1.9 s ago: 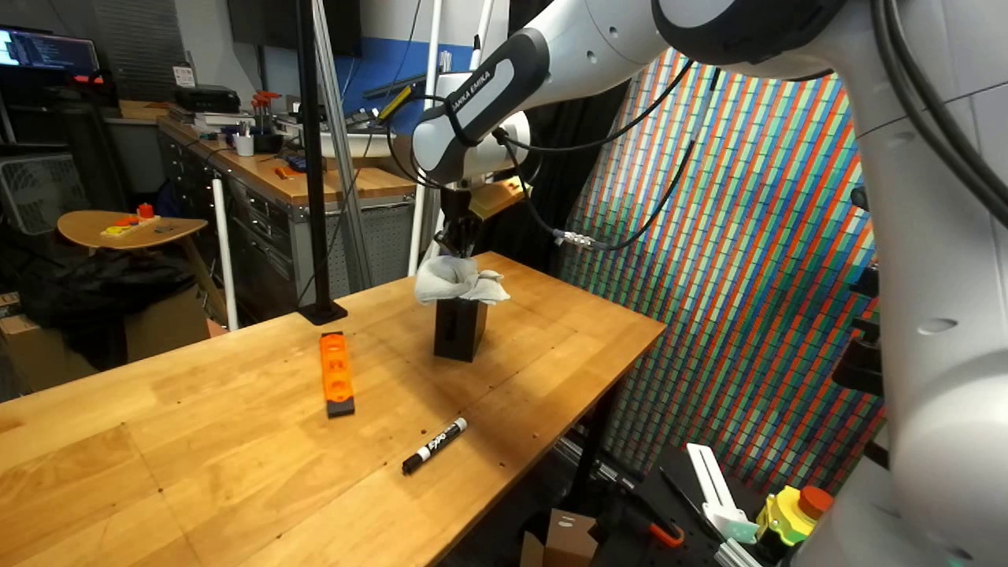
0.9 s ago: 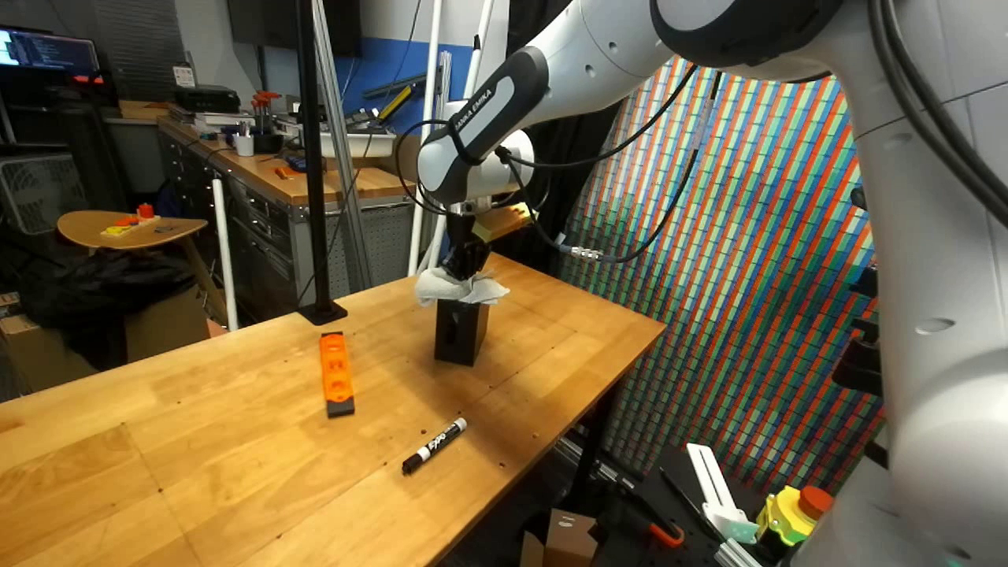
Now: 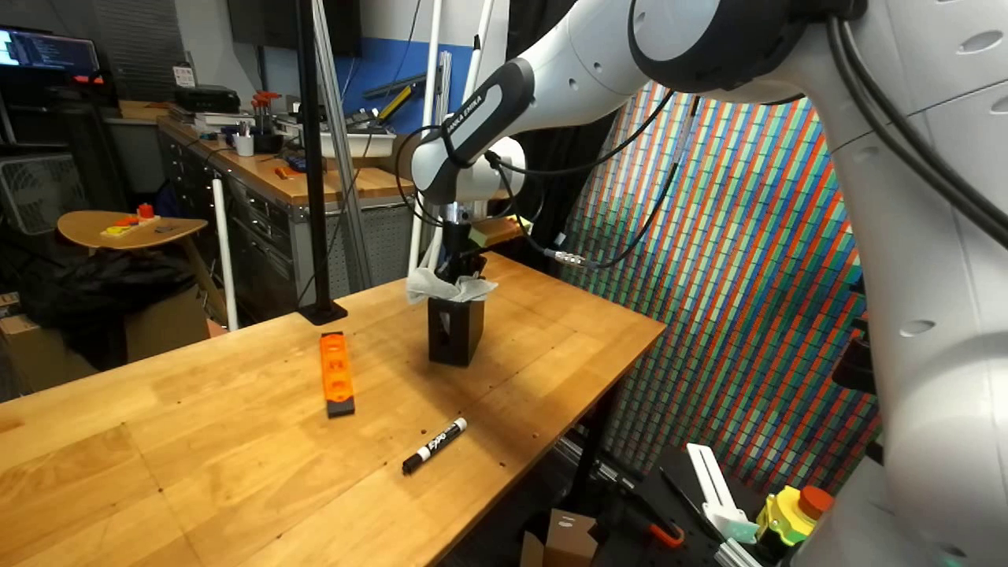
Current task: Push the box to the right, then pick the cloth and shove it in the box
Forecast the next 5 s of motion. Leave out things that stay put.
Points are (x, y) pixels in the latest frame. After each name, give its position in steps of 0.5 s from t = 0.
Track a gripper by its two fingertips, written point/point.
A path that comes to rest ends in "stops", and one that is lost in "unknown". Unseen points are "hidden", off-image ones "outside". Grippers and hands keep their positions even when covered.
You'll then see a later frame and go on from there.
gripper: (462, 305)/(462, 305) (459, 292)/(459, 292) (440, 267)/(440, 267) (399, 254)/(399, 254) (403, 269)/(403, 269) (409, 288)/(409, 289) (409, 285)/(409, 286) (415, 277)/(415, 277) (435, 273)/(434, 273) (451, 272)/(451, 272) (457, 282)/(457, 282)

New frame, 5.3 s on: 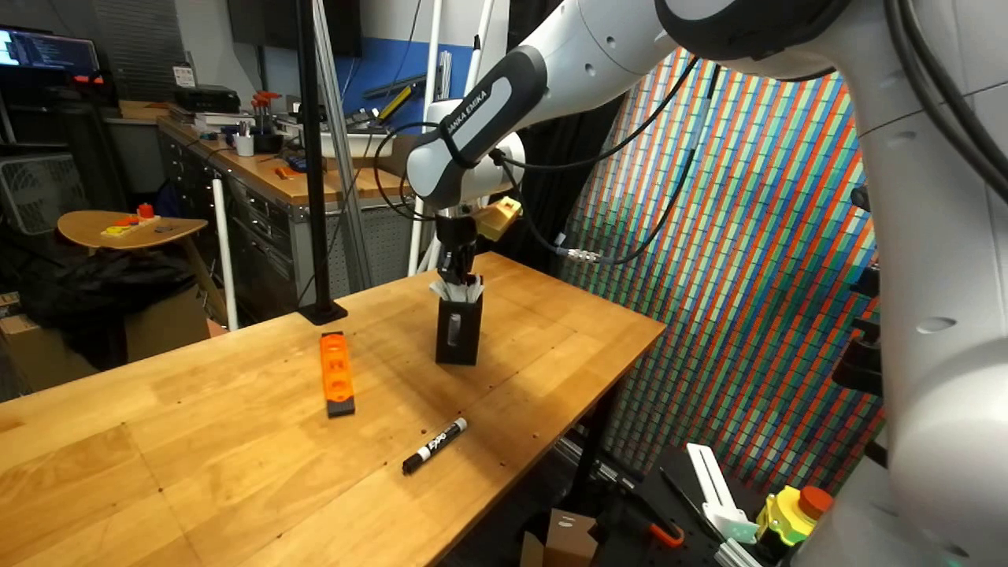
gripper: (461, 295)/(461, 295) (461, 307)/(461, 307) (456, 315)/(456, 315) (455, 314)/(455, 314) (458, 292)/(457, 292) (459, 286)/(459, 286) (455, 300)/(455, 300) (455, 305)/(455, 305) (453, 302)/(453, 302) stops

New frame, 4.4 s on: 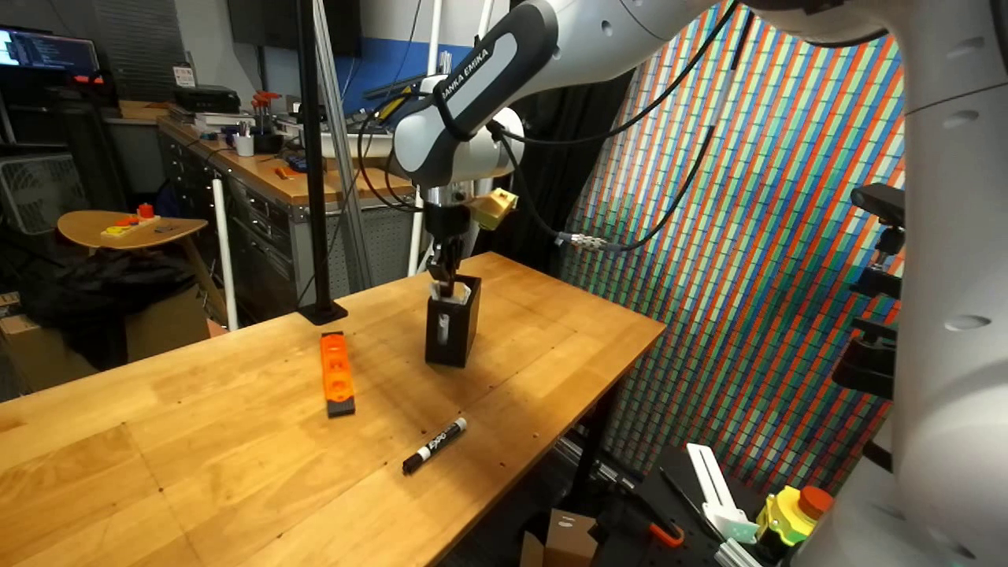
gripper: (448, 294)/(448, 294) (447, 298)/(446, 298) (449, 307)/(449, 307) (449, 310)/(449, 310) (448, 303)/(448, 303) (448, 287)/(448, 287) (449, 294)/(448, 294) (450, 301)/(450, 302) (454, 312)/(454, 313) (455, 315)/(454, 315) (458, 281)/(458, 282)

